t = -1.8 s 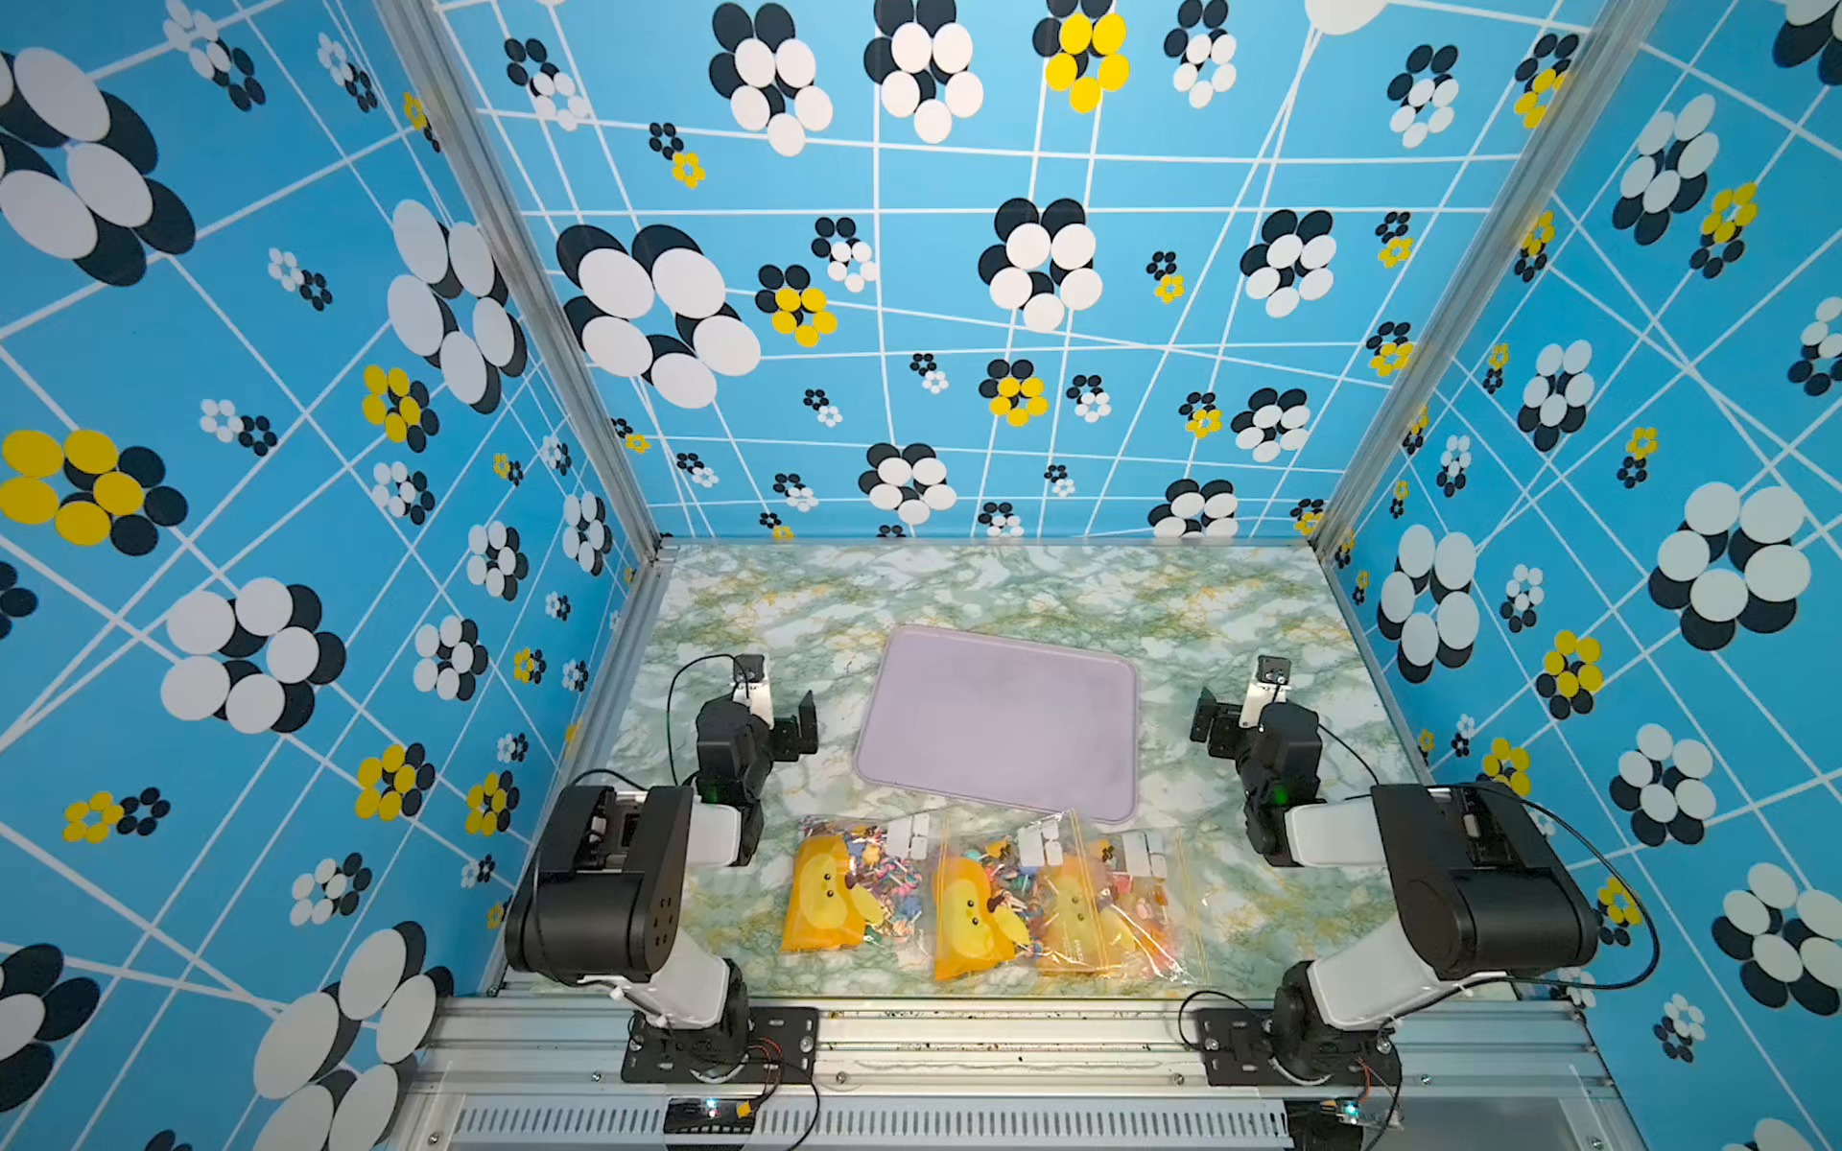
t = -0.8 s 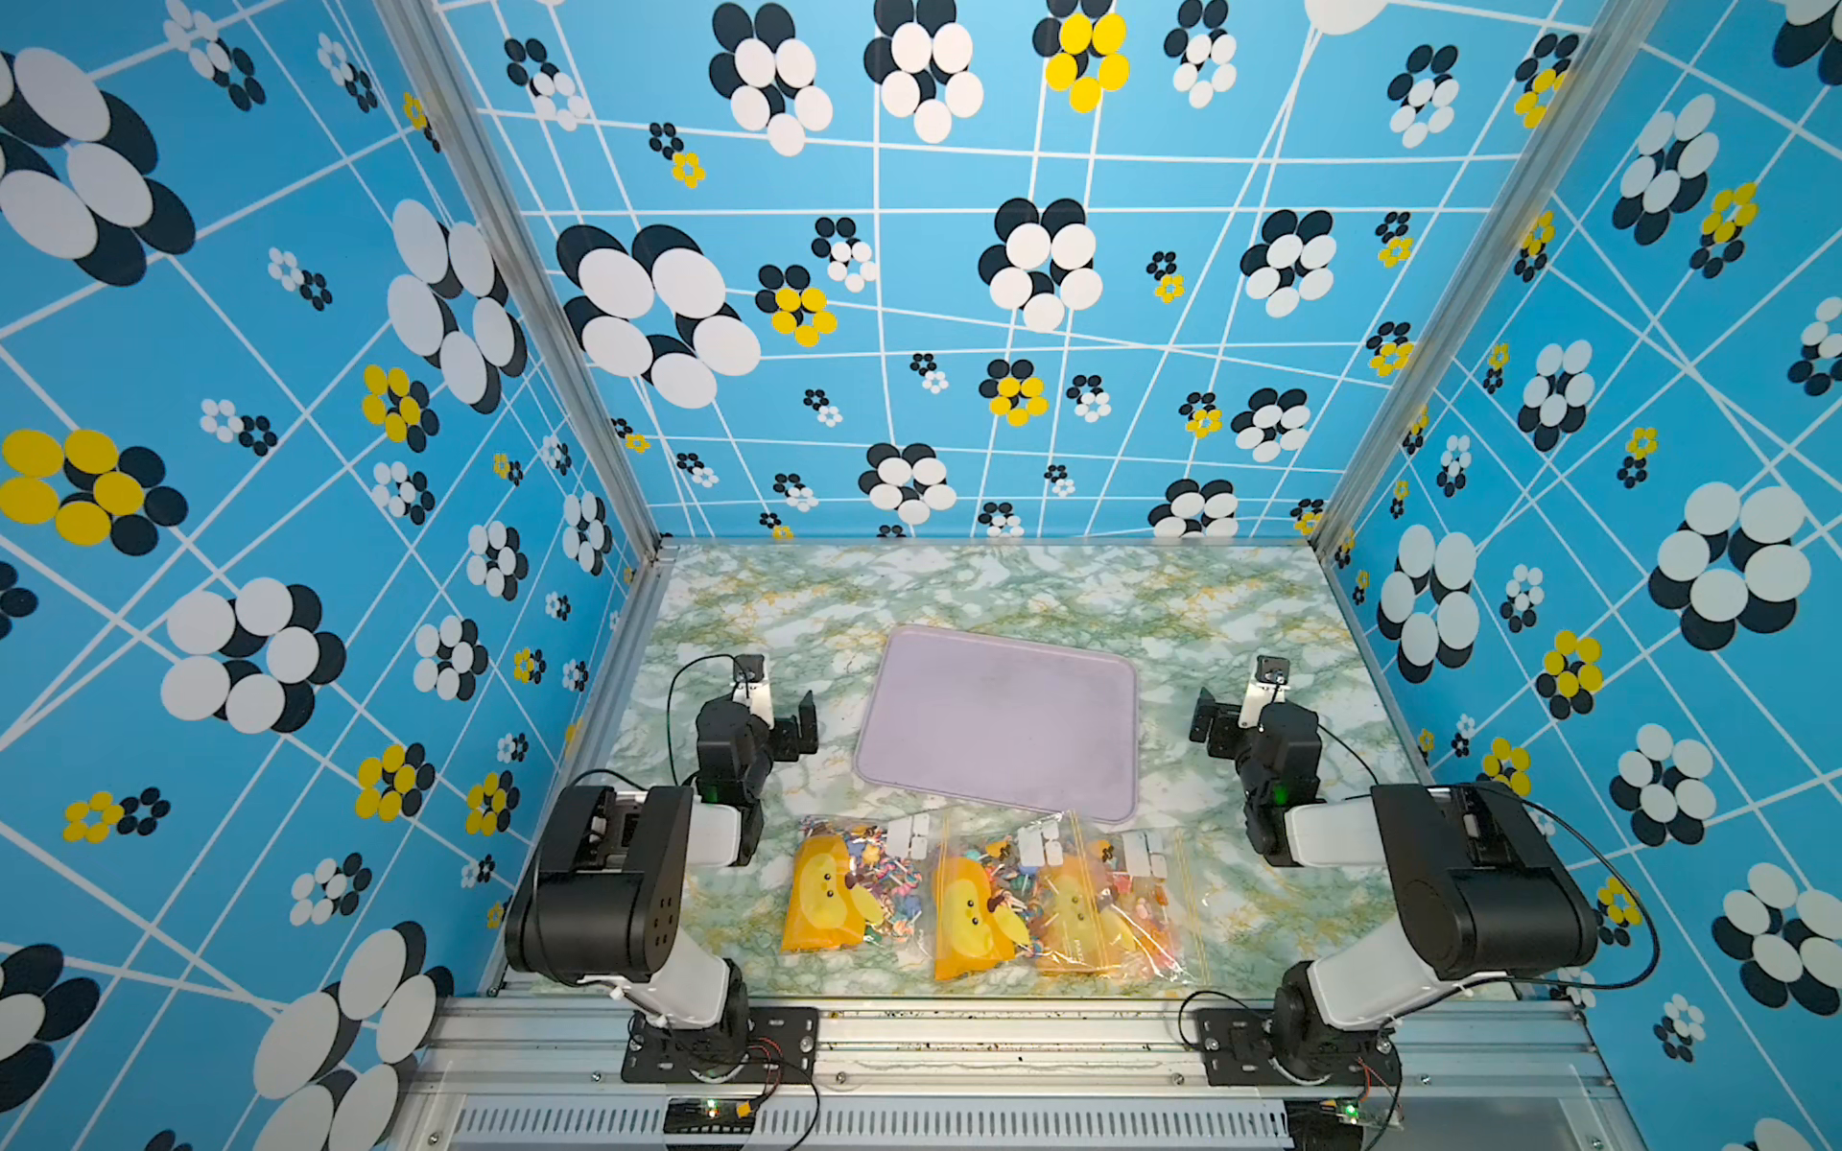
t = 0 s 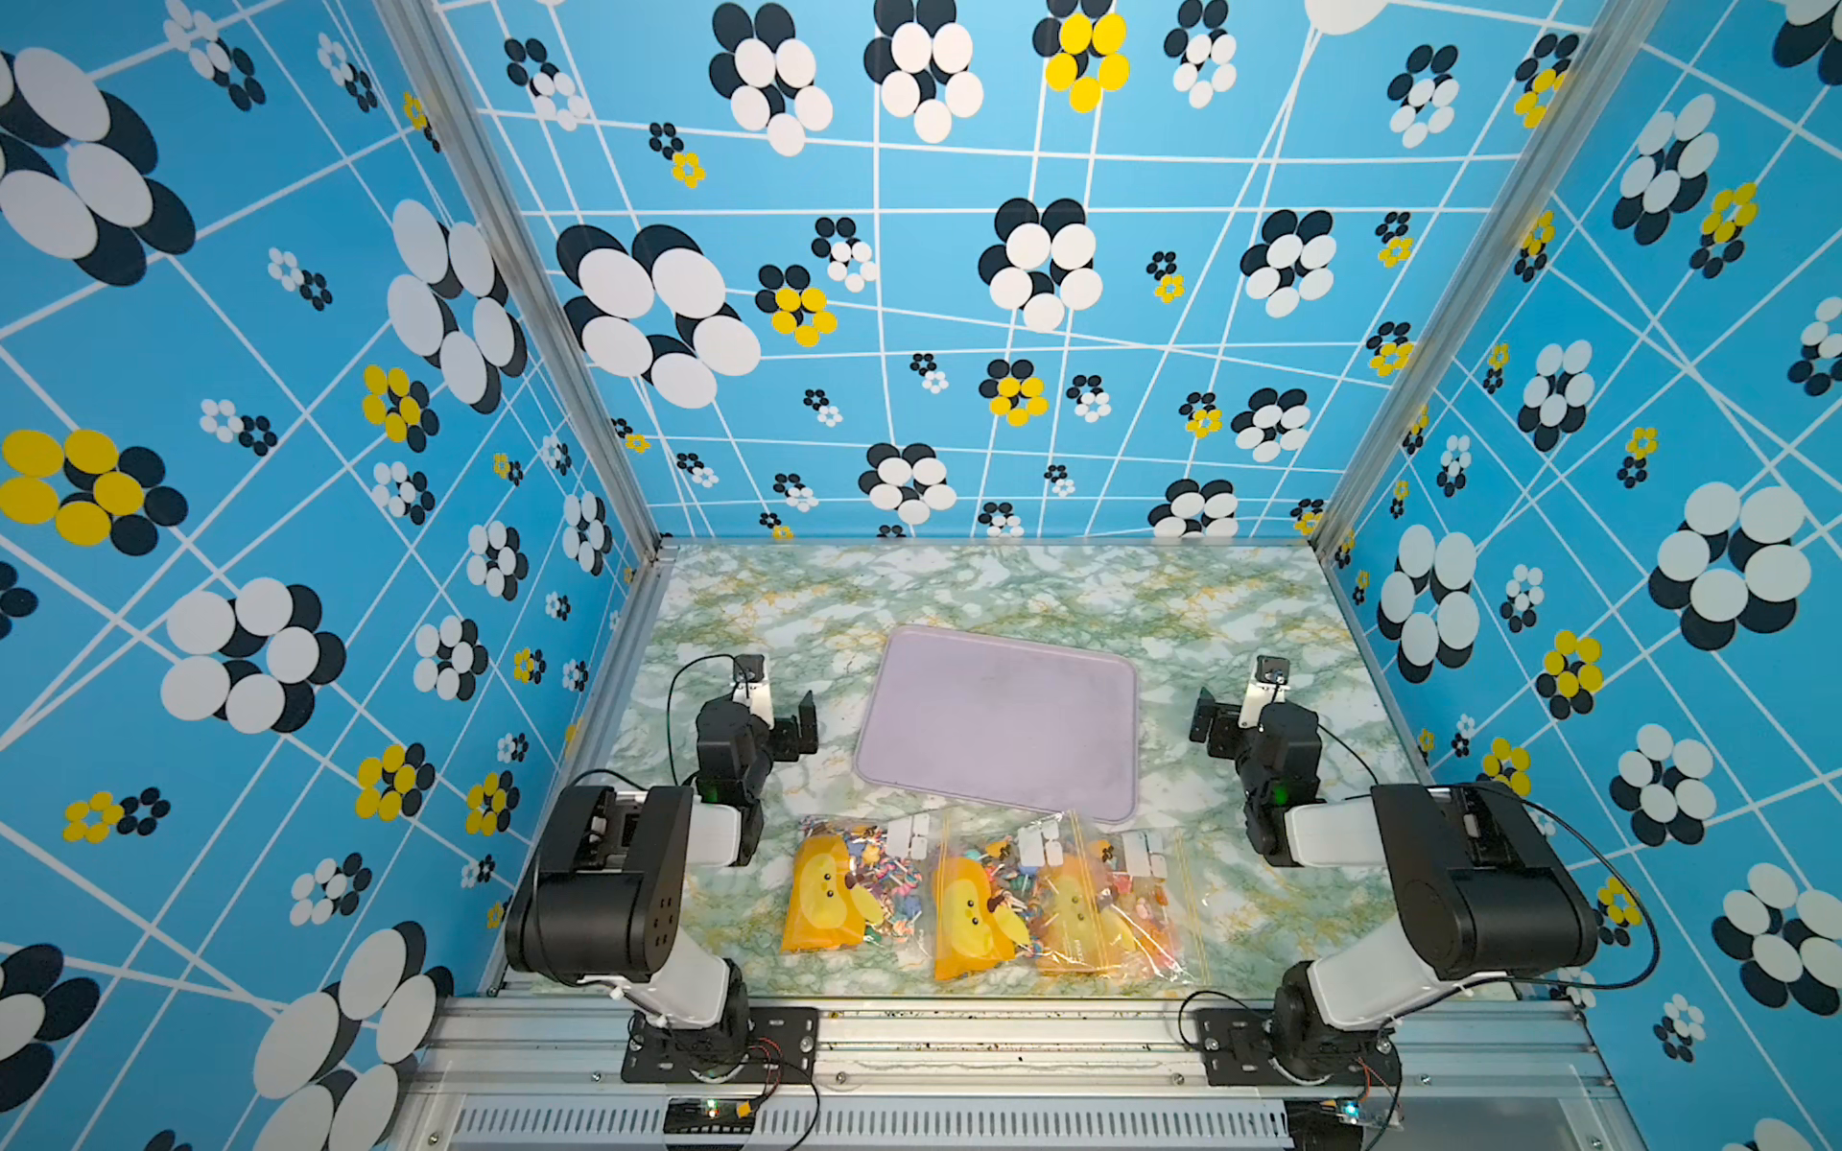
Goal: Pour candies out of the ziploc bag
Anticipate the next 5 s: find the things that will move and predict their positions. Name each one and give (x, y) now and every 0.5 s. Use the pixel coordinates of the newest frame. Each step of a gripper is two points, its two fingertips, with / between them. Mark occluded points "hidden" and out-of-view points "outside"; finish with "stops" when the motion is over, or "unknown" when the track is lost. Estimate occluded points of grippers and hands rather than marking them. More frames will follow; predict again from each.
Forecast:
robot's left gripper: (743, 693)/(810, 696) (744, 693)/(811, 696) (736, 683)/(806, 683) (774, 618)/(858, 620) (859, 741)/(920, 748) (906, 805)/(953, 812) (932, 831)/(967, 836) (936, 845)/(965, 849) (937, 855)/(959, 858) stops
robot's right gripper: (1205, 692)/(1276, 700) (1205, 692)/(1276, 700) (1198, 687)/(1269, 690) (1131, 636)/(1171, 645) (1024, 777)/(1052, 780) (1027, 807)/(1046, 808) (1013, 797)/(1036, 799) (1009, 797)/(1029, 799) (1007, 795)/(1027, 797) (1004, 799)/(1023, 801) (994, 809)/(1010, 809)

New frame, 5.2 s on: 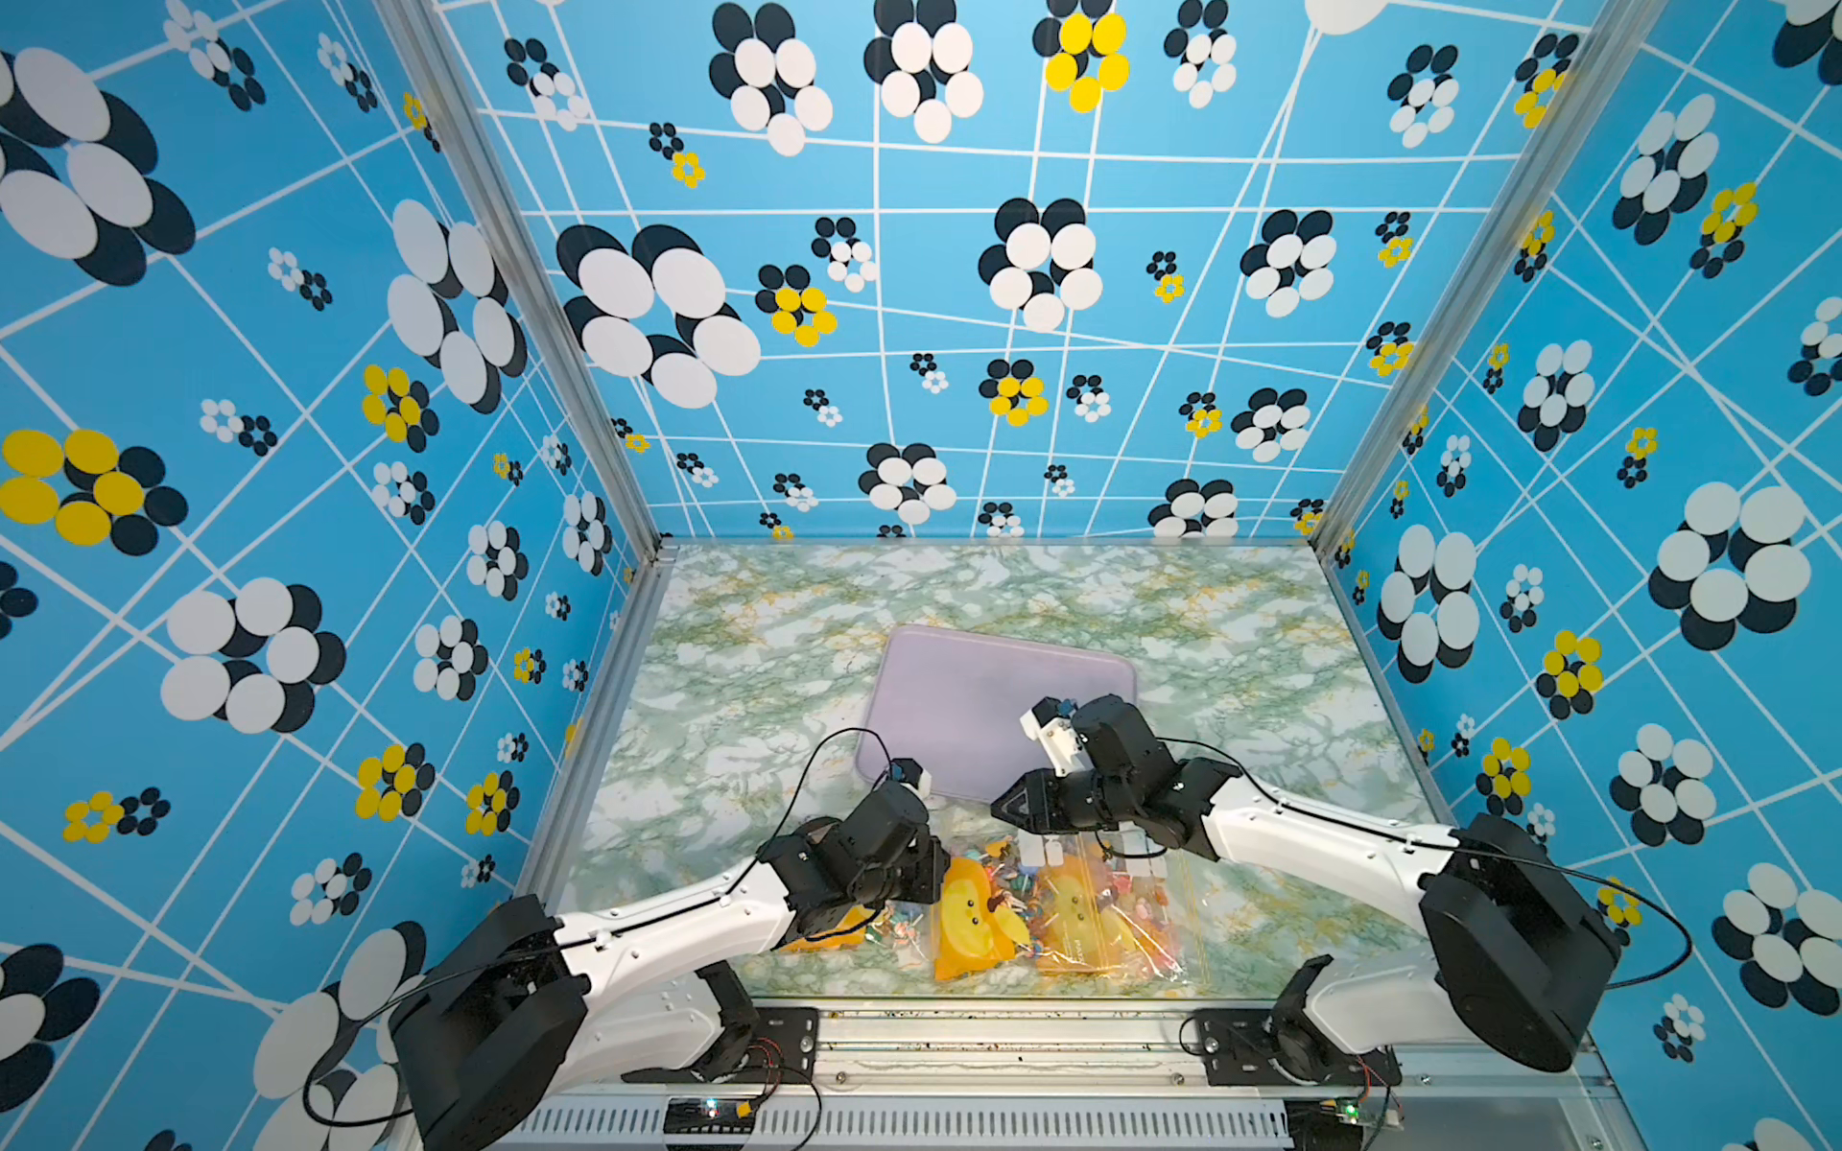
robot's left gripper: (936, 861)/(949, 862) (935, 861)/(938, 861) (931, 861)/(944, 861) (929, 867)/(948, 867) (934, 865)/(944, 865) (935, 865)/(944, 865) (936, 864)/(940, 864) (935, 863)/(937, 863) (925, 849)/(926, 849) (921, 821)/(923, 821) (895, 797)/(896, 797)
robot's right gripper: (992, 811)/(1007, 811) (979, 824)/(992, 824) (953, 836)/(971, 837) (960, 831)/(974, 832) (963, 830)/(977, 831) (951, 838)/(969, 838) (945, 847)/(962, 846) (946, 853)/(947, 853) (954, 846)/(955, 846) (966, 838)/(968, 838) (971, 830)/(972, 830)

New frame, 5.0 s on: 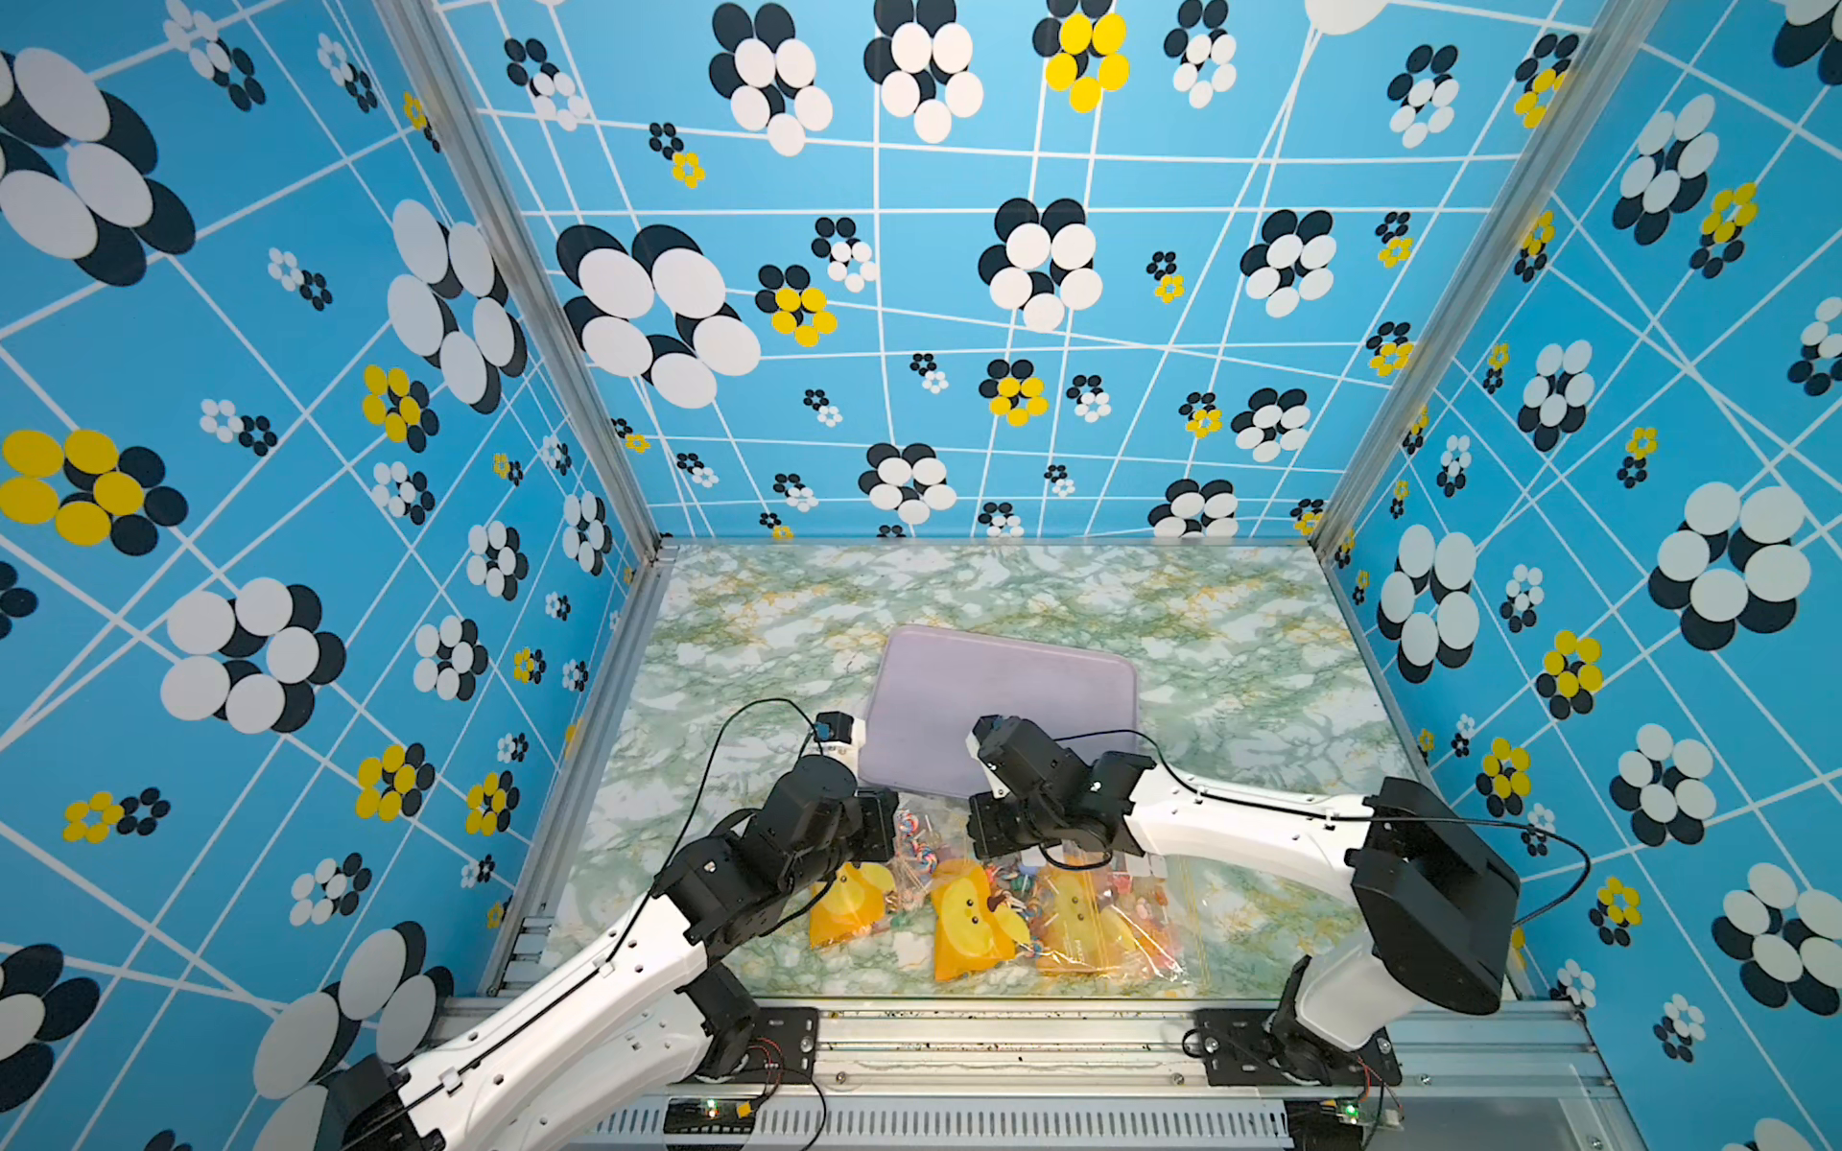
ziploc bag with yellow duck print: (878, 869) (886, 865) (888, 865) (883, 868) (881, 869) (886, 865) (892, 857) (898, 842) (911, 811) (930, 768) (963, 719)
colorful candies: (892, 860) (896, 858) (898, 857) (896, 857) (895, 857) (901, 856) (906, 850) (913, 839) (925, 809) (941, 768) (974, 721)
robot's left gripper: (895, 797)/(896, 797) (868, 772)/(906, 771) (818, 808)/(866, 792) (816, 865)/(866, 838) (823, 877)/(868, 850) (836, 876)/(863, 858) (854, 863)/(859, 859) (862, 847)/(864, 846) (873, 815)/(874, 814) (891, 767)/(892, 766) (924, 697)/(925, 697)
robot's right gripper: (971, 830)/(972, 830) (982, 832)/(984, 831) (982, 813)/(1012, 806) (931, 833)/(961, 828) (931, 843)/(932, 843) (939, 830)/(940, 829) (935, 824)/(935, 823) (936, 805)/(937, 804) (949, 772)/(950, 772) (969, 728)/(970, 728) (1014, 680)/(1015, 680)

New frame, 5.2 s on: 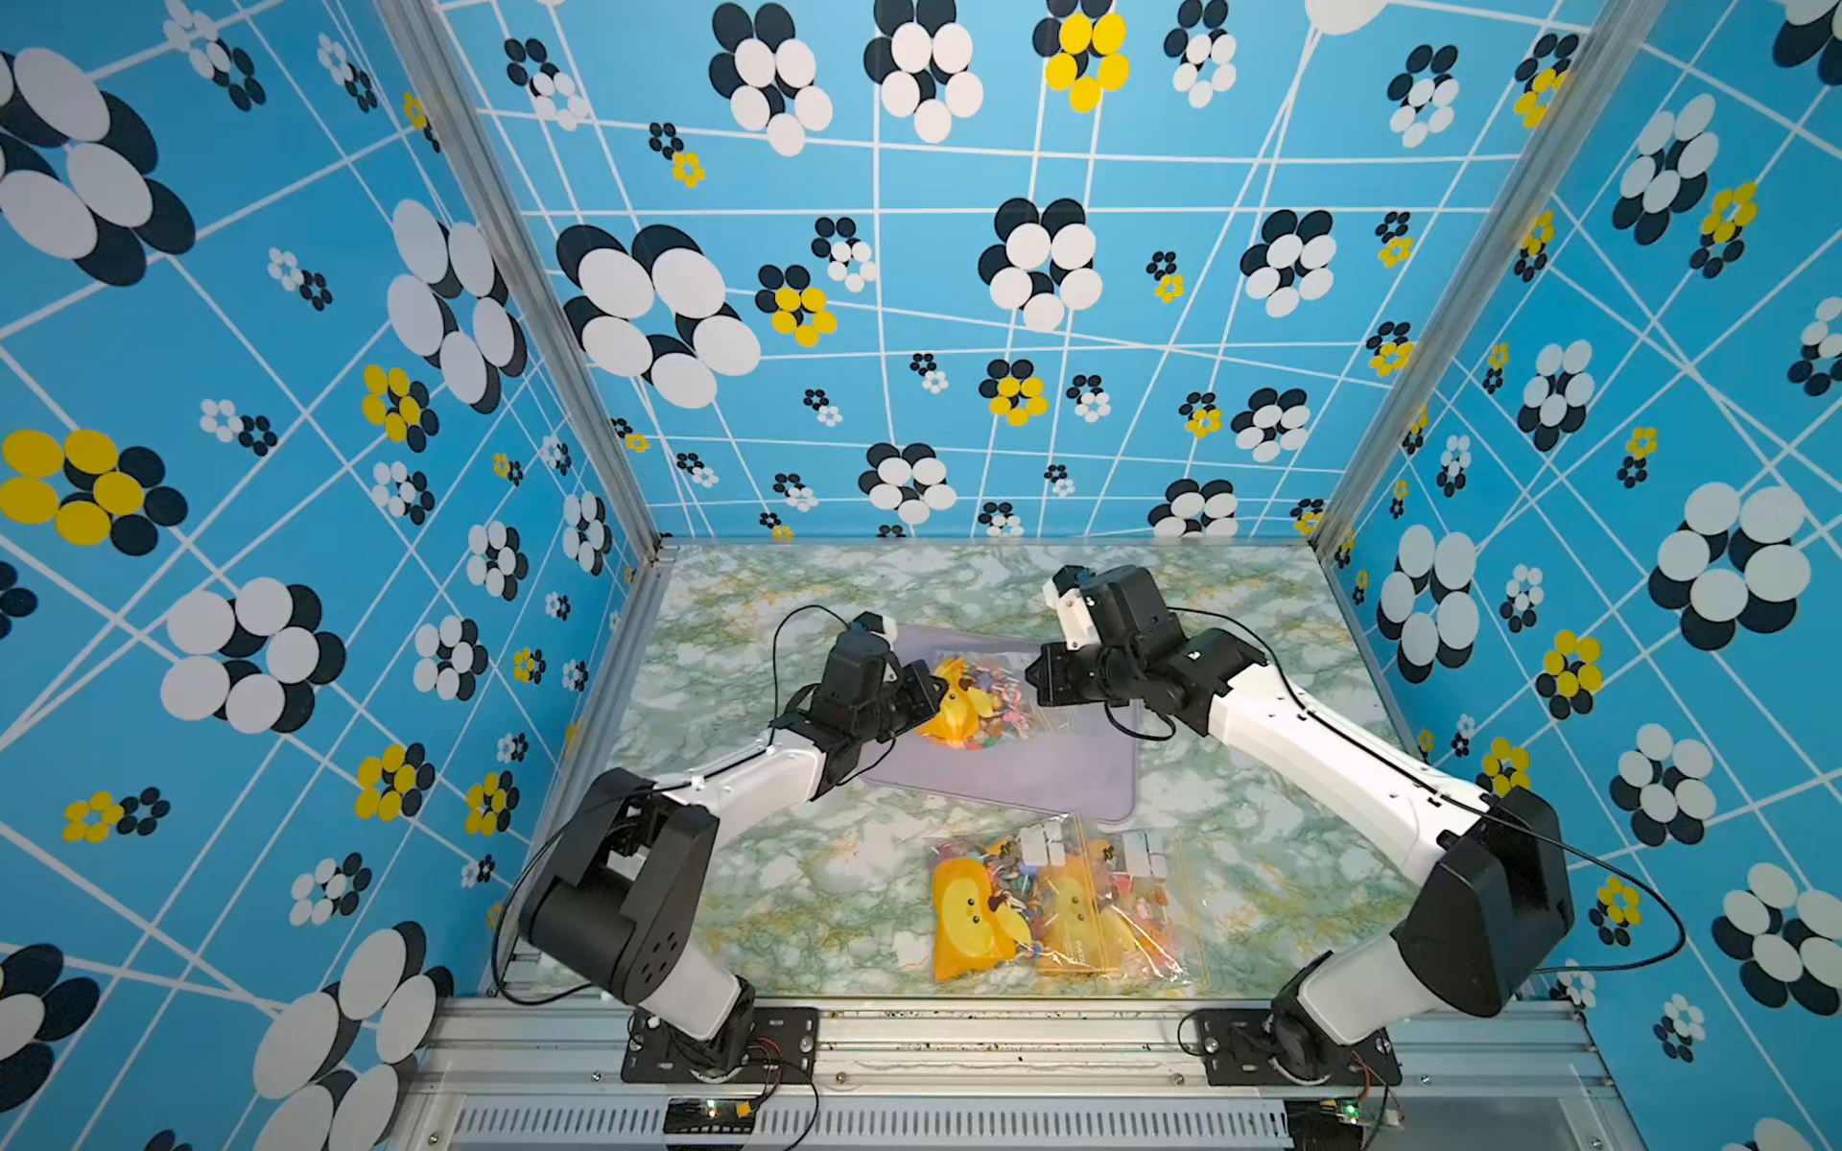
robot's left gripper: (944, 685)/(945, 684) (967, 675)/(968, 675) (966, 676)/(967, 675) (971, 659)/(972, 659) (974, 647)/(976, 646) (972, 643)/(973, 642) (967, 641)/(968, 641) (963, 634)/(964, 634) stops

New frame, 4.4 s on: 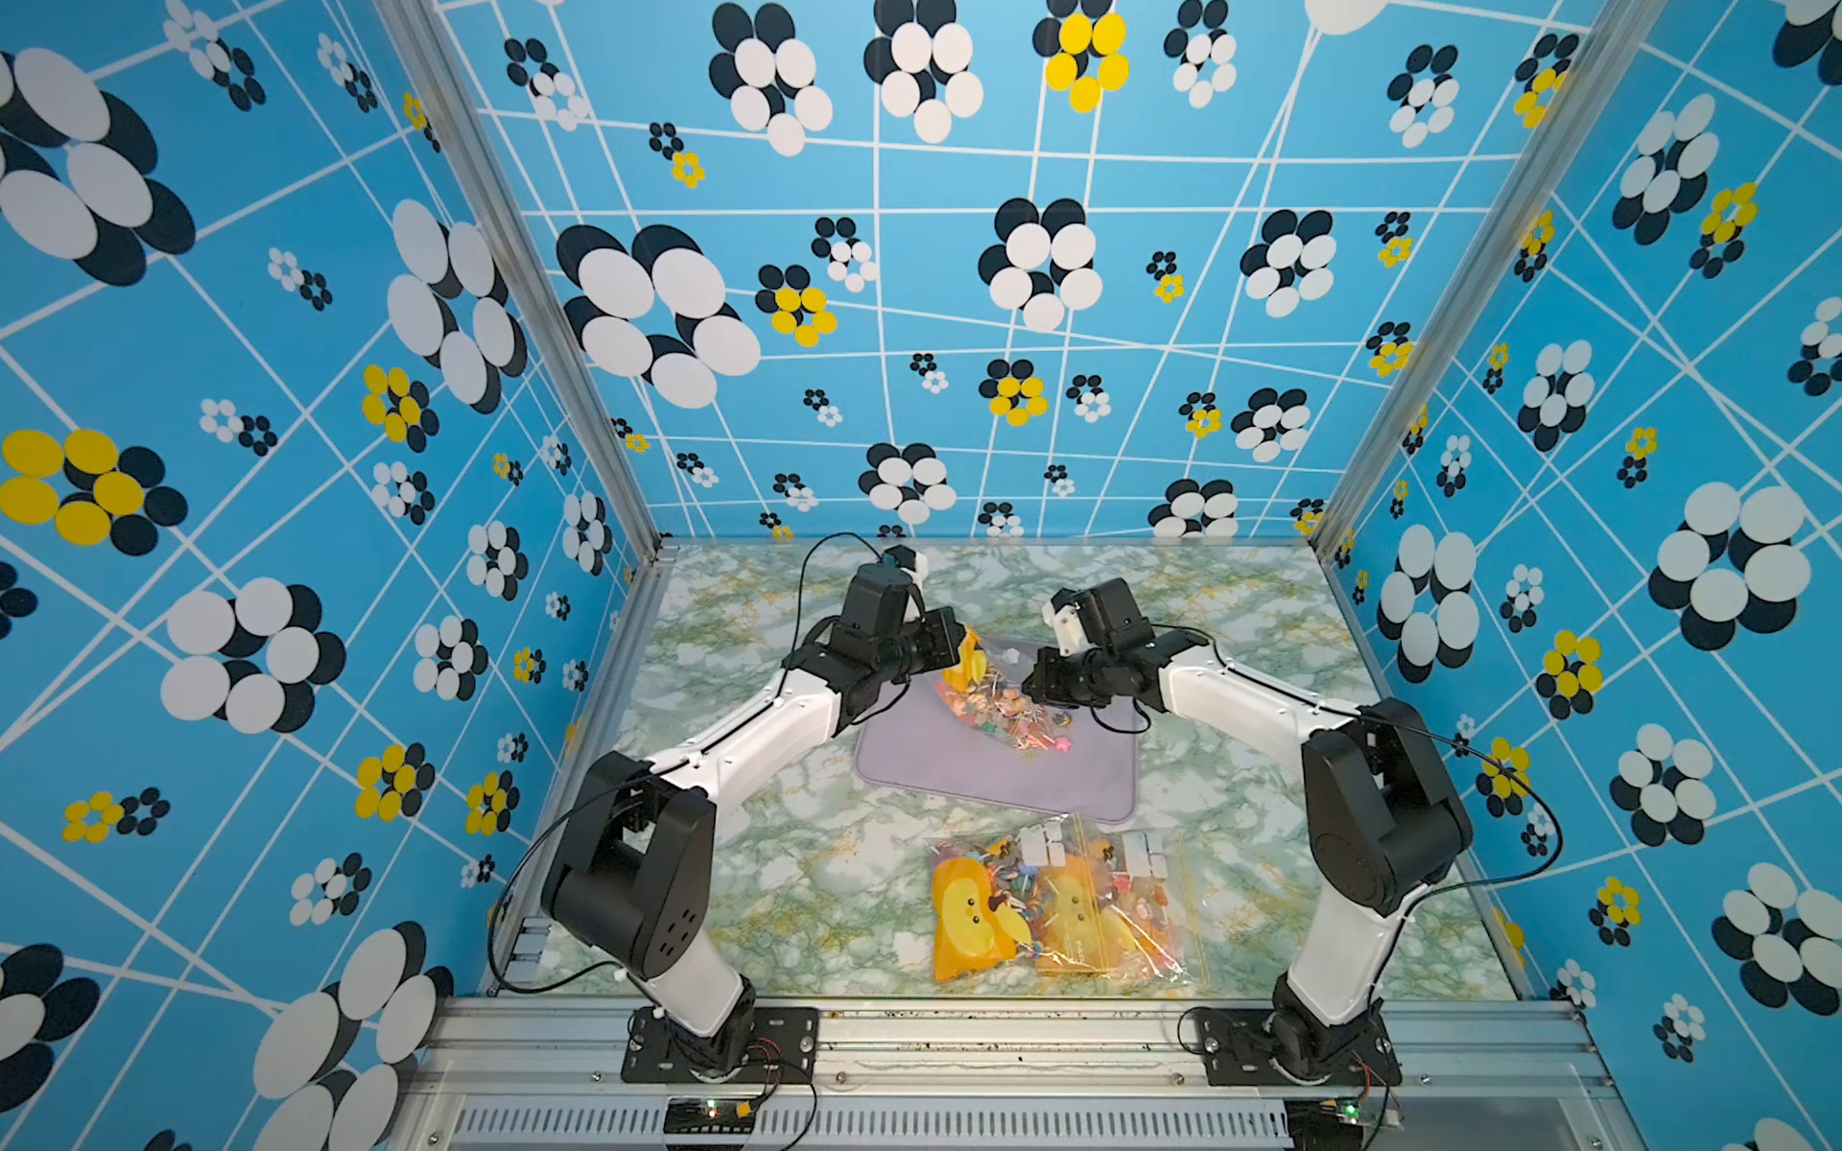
ziploc bag with yellow duck print: (981, 679) (976, 675) (969, 670) (962, 664) (954, 660) (942, 654) (929, 649) (922, 642) (926, 639) (935, 641) (949, 648)
robot's left gripper: (962, 629)/(963, 629) (957, 625)/(958, 625) (949, 623)/(950, 622) (938, 616)/(940, 615) (932, 615)/(933, 615) (922, 611)/(923, 611) (906, 604)/(908, 604) (895, 597)/(897, 597) (895, 597)/(897, 597) (908, 597)/(909, 597) (922, 604)/(923, 603)
robot's right gripper: (1024, 688)/(1025, 688) (1016, 683)/(1017, 683) (1005, 679)/(1006, 679) (994, 673)/(995, 673) (985, 674)/(986, 674) (970, 670)/(971, 670) (960, 658)/(961, 658) (951, 648)/(952, 649) (954, 647)/(955, 647) (975, 649)/(976, 649) (990, 659)/(991, 659)

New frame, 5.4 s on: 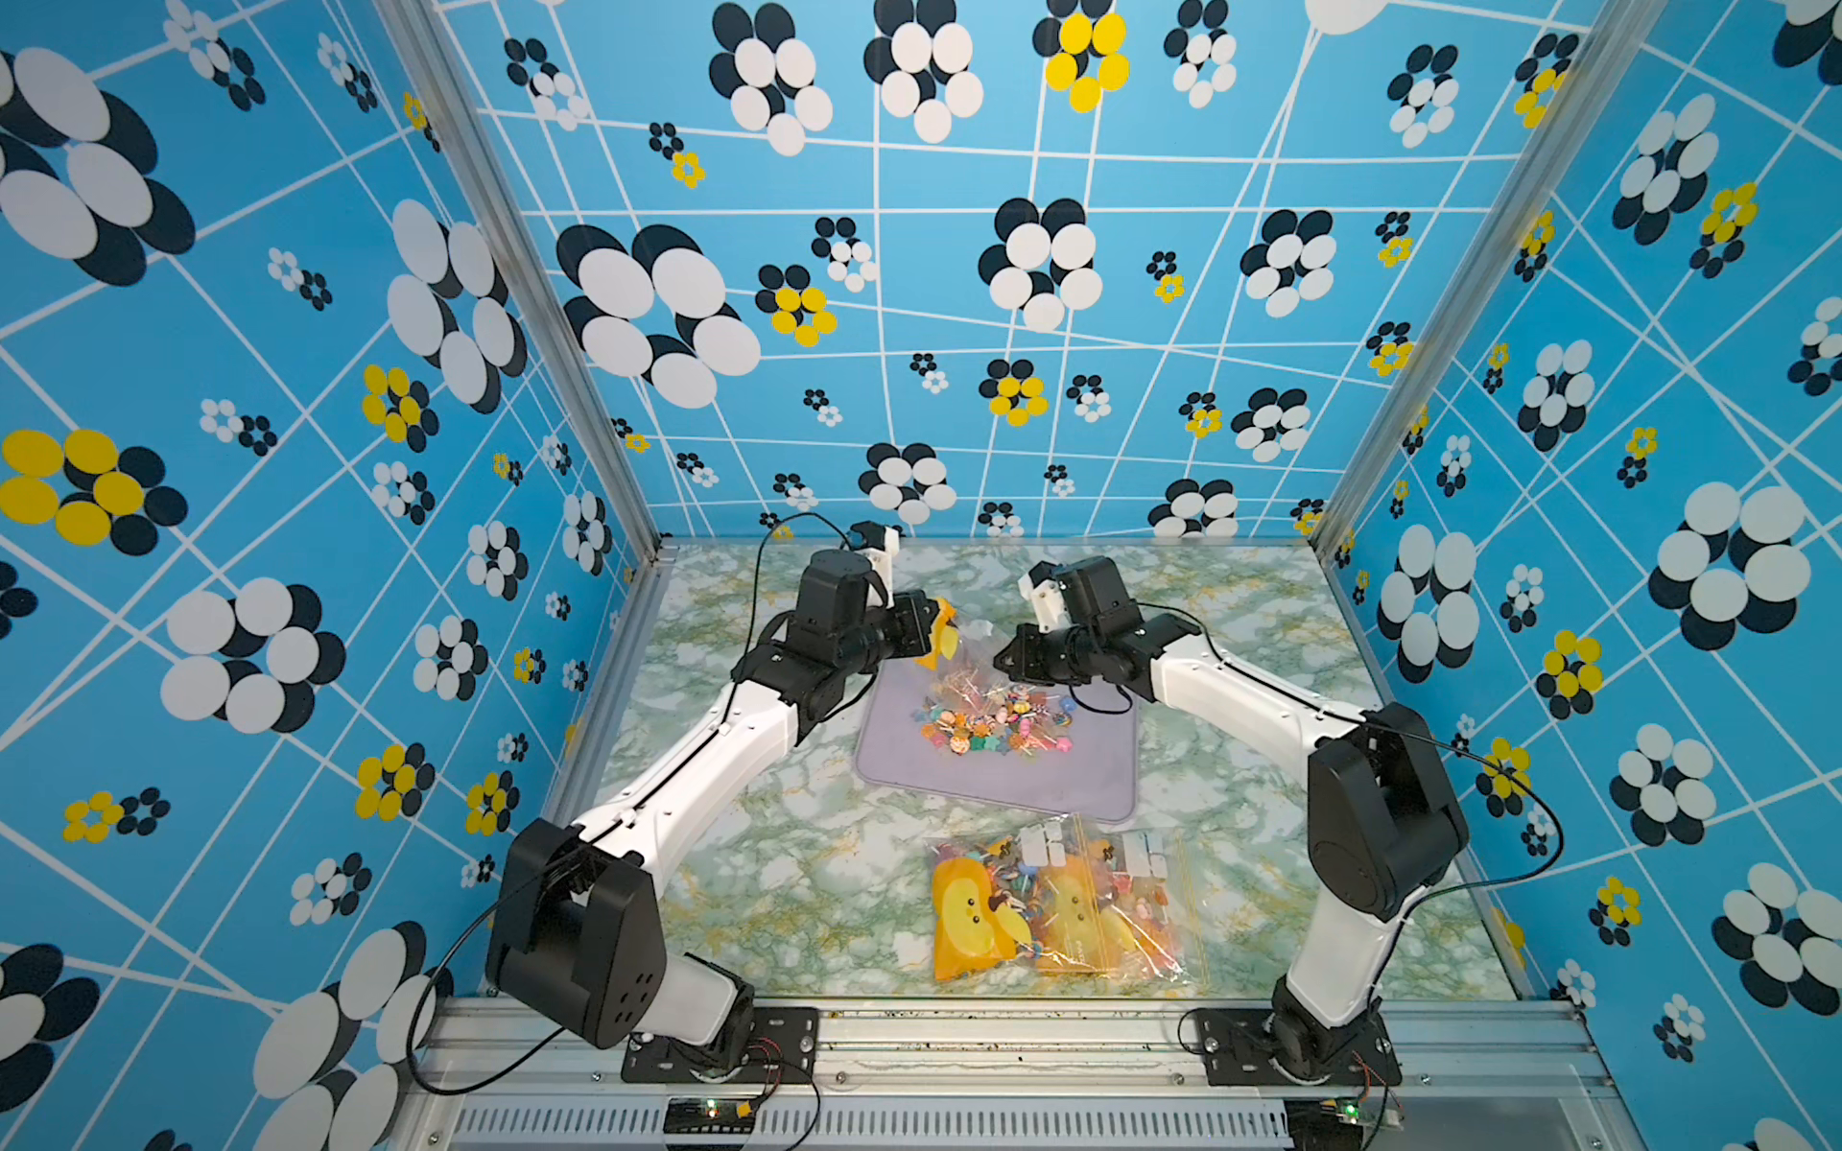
ziploc bag with yellow duck print: (958, 650) (973, 656) (987, 659) (1004, 665) (1000, 679) stops
robot's left gripper: (934, 606)/(936, 605) (950, 609)/(952, 609) (968, 616)/(969, 616) (990, 614)/(991, 614) (982, 617)/(1000, 620) (966, 619)/(1008, 625) (940, 653)/(979, 650) (952, 677)/(968, 676) (962, 655)/(963, 655) (988, 642)/(990, 642) (958, 636)/(959, 636)
robot's right gripper: (996, 662)/(997, 663) (1011, 668)/(1011, 668) (1028, 677)/(1028, 677) (1042, 678)/(1043, 678) (1051, 688)/(1052, 688) (1051, 698)/(1052, 698) (1049, 698)/(1050, 698) (1048, 699)/(1049, 699) (1046, 700)/(1047, 700) (1032, 696)/(1033, 697) (1032, 686)/(1033, 687)

